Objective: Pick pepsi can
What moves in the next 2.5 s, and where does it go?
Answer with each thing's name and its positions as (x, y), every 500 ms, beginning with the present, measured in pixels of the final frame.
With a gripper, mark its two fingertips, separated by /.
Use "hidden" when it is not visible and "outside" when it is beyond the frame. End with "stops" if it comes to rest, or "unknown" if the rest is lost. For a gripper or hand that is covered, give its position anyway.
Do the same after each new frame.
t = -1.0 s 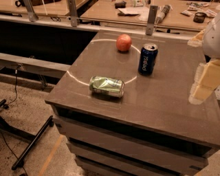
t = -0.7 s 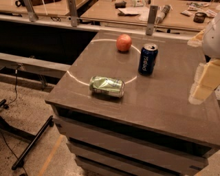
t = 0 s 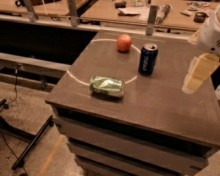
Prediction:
robot gripper: (187, 91)/(189, 41) (175, 78)/(191, 38) (162, 69)/(181, 34) (146, 65)/(167, 32) (139, 63)/(154, 40) (136, 62)/(144, 46)

